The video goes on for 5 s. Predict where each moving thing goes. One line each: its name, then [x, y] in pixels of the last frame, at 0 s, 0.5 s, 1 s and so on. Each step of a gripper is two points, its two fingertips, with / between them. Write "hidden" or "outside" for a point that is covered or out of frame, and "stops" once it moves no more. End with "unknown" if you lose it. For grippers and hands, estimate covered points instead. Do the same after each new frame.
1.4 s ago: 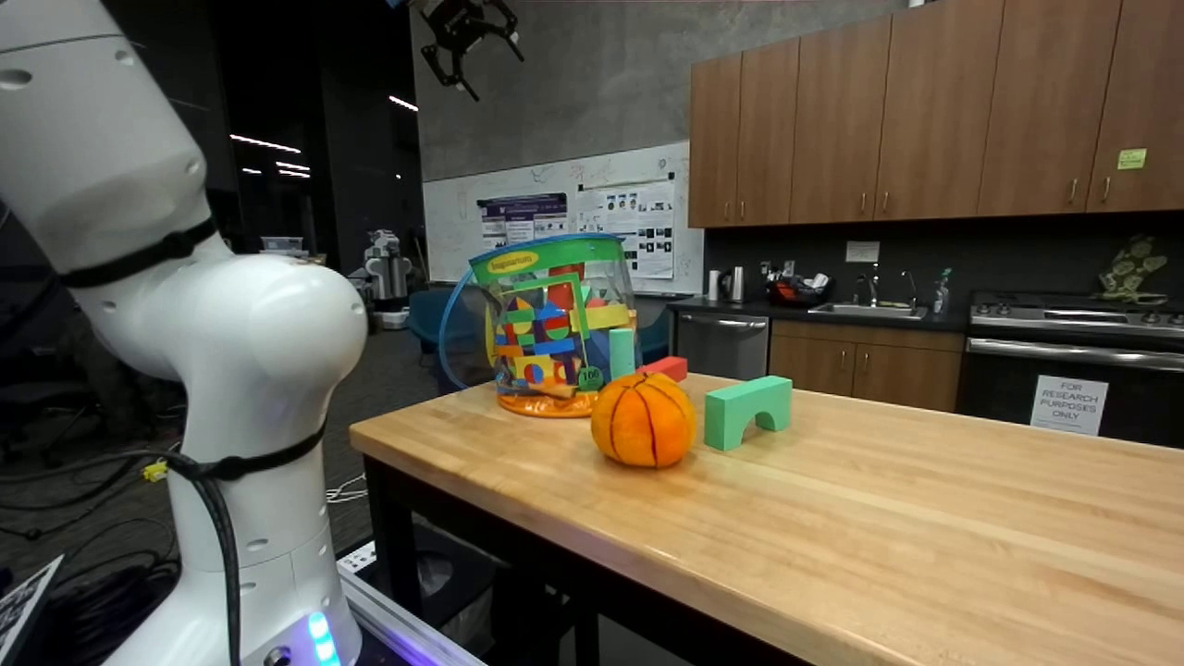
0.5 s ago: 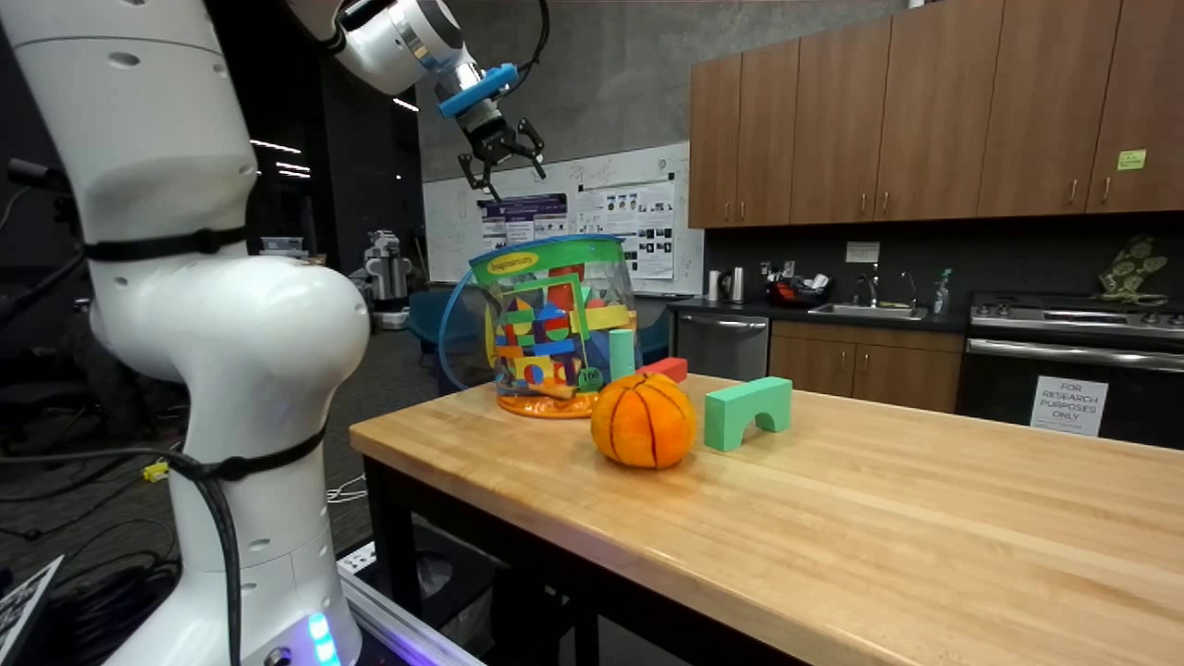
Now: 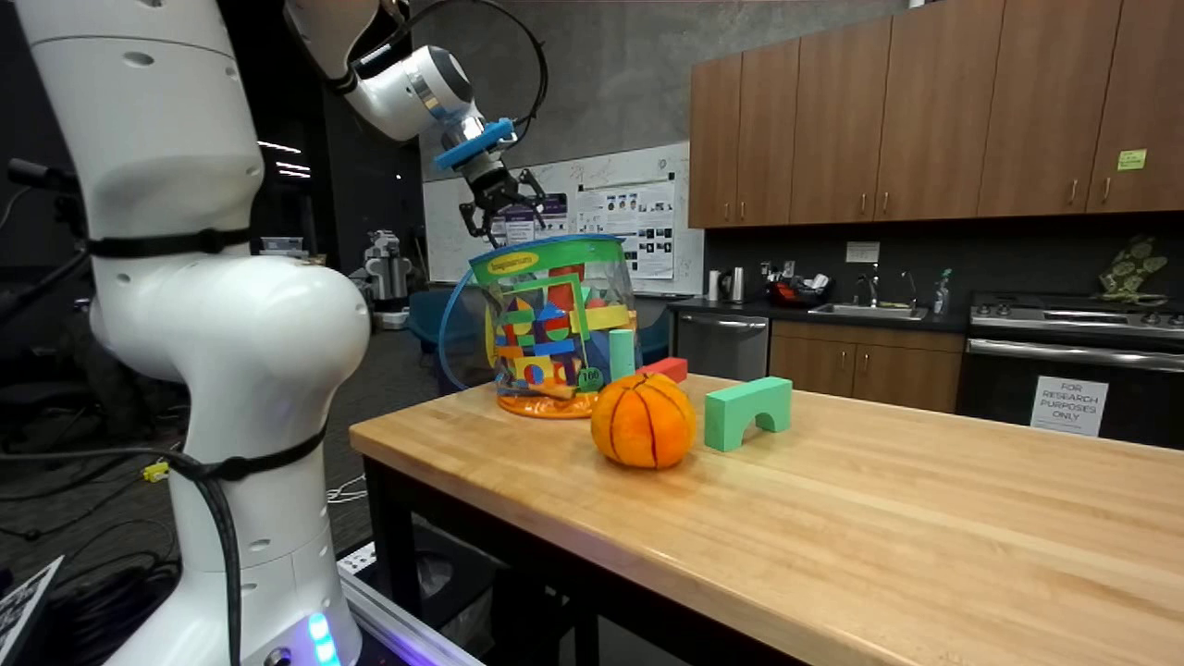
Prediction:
gripper: [543, 229]/[502, 251] [552, 226]/[512, 252] [557, 213]/[516, 241] [557, 214]/[516, 242] [561, 221]/[521, 247] [571, 236]/[530, 262] [585, 242]/[546, 271] [588, 244]/[550, 272] [590, 253]/[554, 279] [584, 263]/[565, 278] [583, 262]/[565, 277]

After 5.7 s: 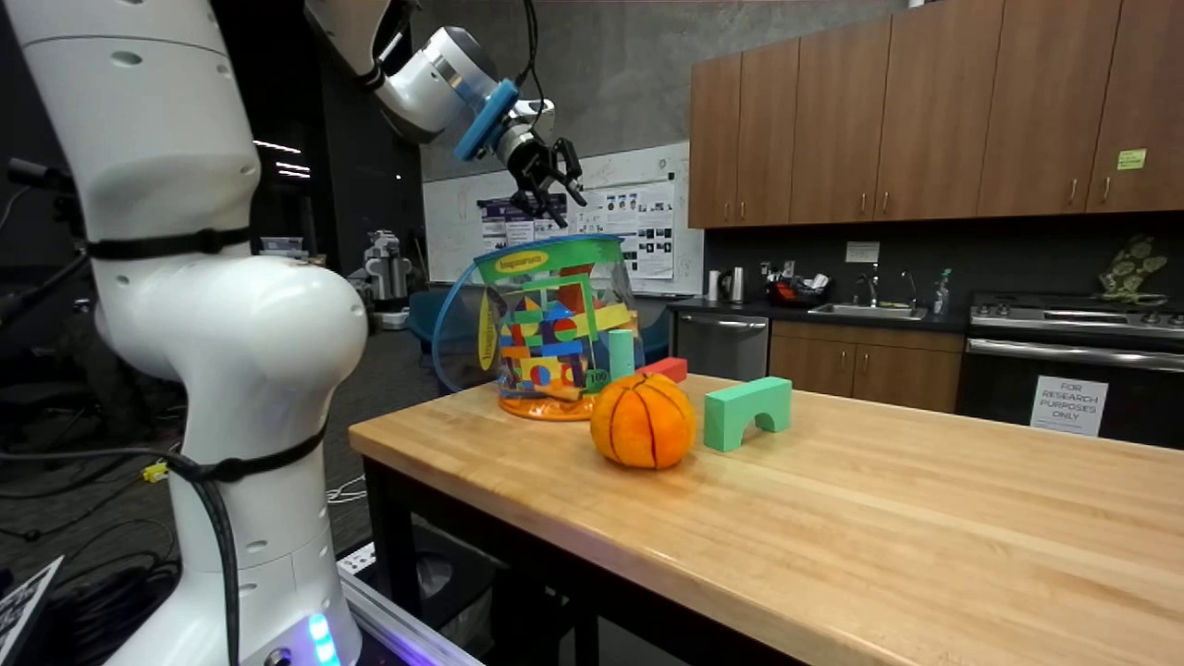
gripper: [584, 206]/[566, 226] [589, 170]/[568, 199] [589, 166]/[564, 201] [592, 168]/[560, 211] [593, 187]/[563, 227] [595, 206]/[565, 245] [595, 213]/[566, 252] [594, 223]/[568, 262] [591, 222]/[566, 261] [588, 224]/[564, 263] [586, 230]/[568, 268]

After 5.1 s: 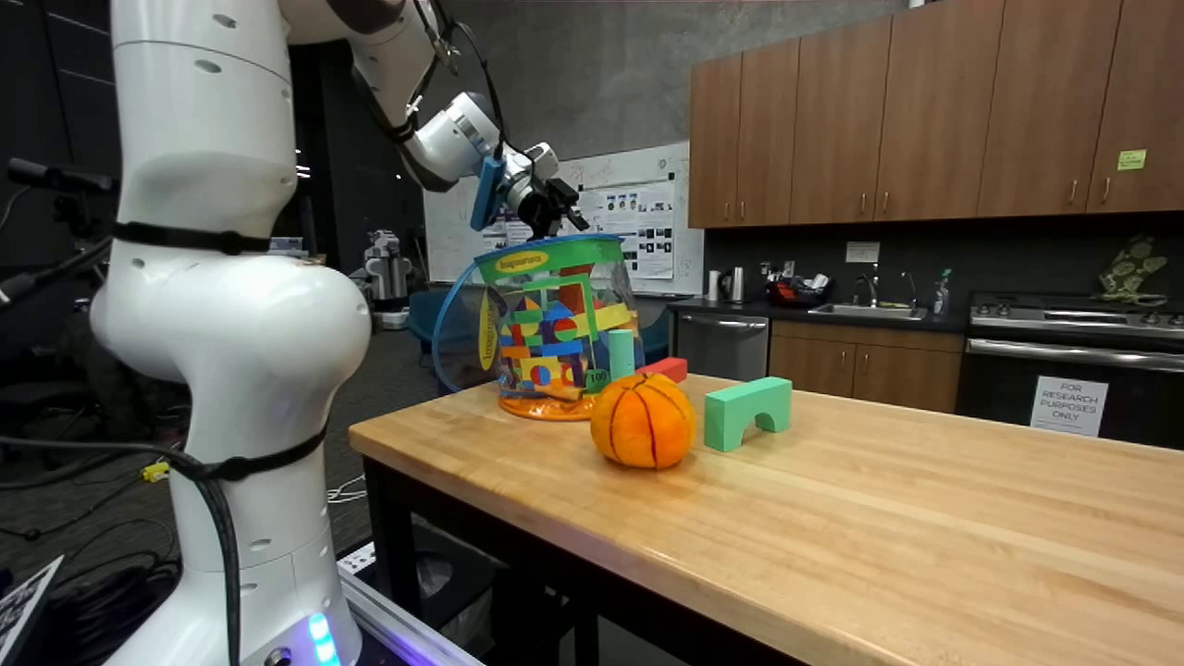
red foam arch block: [575, 285] [575, 285] [575, 285] [577, 283] [578, 281] [579, 279] [573, 261] [561, 200] [567, 161] [601, 157] [660, 163]
gripper: [585, 230]/[568, 268] [581, 232]/[571, 269] [580, 232]/[574, 267] [585, 232]/[583, 268] [597, 236]/[597, 263] [600, 240]/[600, 258] [594, 230]/[594, 249] [583, 146]/[584, 172] [577, 99]/[583, 127] [616, 93]/[624, 124] [681, 96]/[689, 129]

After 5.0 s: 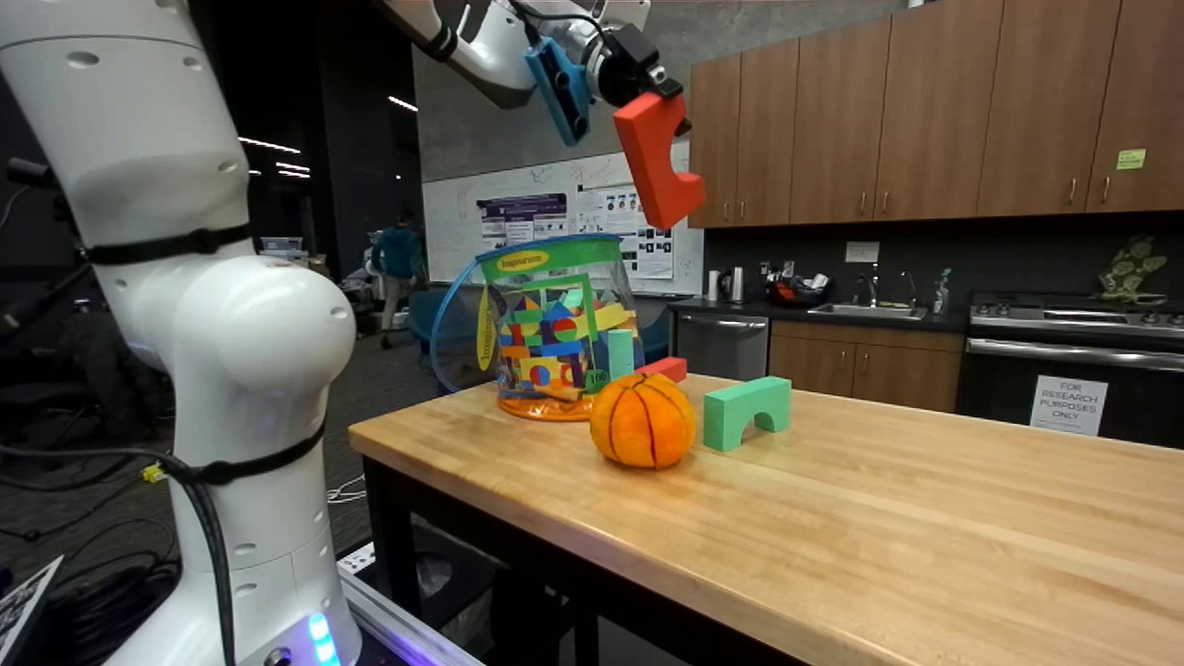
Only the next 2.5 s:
red foam arch block: [660, 163] [752, 151] [783, 161] [772, 182] [752, 190] [743, 311]
gripper: [681, 96]/[689, 129] [789, 76]/[789, 112] [831, 89]/[825, 125] [820, 129]/[808, 161] [807, 137]/[791, 167] [797, 140]/[770, 176]

